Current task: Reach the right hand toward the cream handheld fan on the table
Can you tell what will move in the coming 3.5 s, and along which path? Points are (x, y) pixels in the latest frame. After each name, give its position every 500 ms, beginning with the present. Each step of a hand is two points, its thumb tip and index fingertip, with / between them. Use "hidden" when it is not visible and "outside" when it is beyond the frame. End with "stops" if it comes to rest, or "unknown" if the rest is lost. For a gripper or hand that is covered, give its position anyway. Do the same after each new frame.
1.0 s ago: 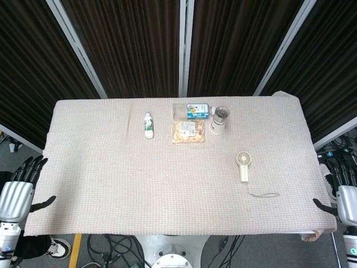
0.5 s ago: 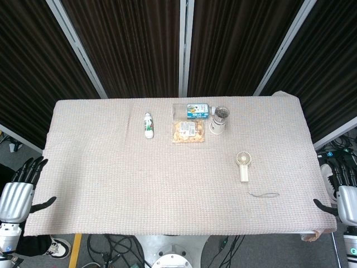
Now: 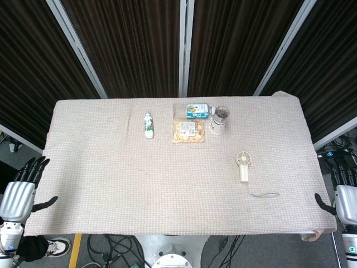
left robot hand: (57, 198)/(49, 160) (57, 198)/(50, 160) (56, 198)/(48, 161) (55, 199)/(47, 161) (53, 199)/(45, 161) stops
right robot hand: (316, 194)/(326, 161) (315, 182)/(311, 158) (293, 176)/(287, 157) (268, 176)/(261, 160) (255, 180)/(247, 165) (254, 181)/(245, 166) (254, 182)/(246, 166) (265, 171)/(257, 155)

